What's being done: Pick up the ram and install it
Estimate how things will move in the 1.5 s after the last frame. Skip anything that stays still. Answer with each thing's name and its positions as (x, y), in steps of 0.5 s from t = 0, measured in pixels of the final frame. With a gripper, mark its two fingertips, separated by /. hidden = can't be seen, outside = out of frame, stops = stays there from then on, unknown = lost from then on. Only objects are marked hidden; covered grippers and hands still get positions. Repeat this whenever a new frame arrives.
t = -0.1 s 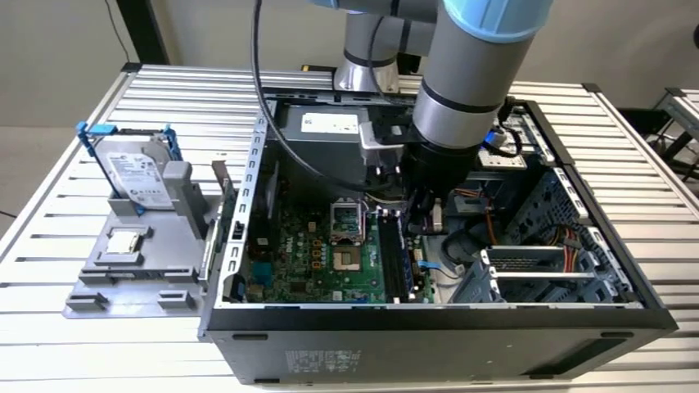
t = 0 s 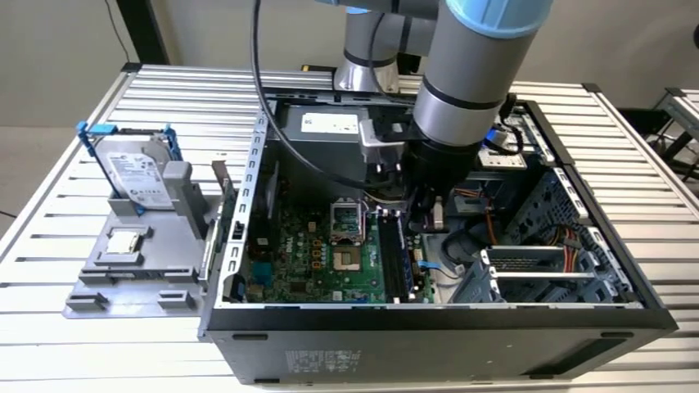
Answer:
gripper: (408, 232)/(408, 232) (411, 225)/(411, 225) (414, 217)/(414, 217) (416, 211)/(416, 211)

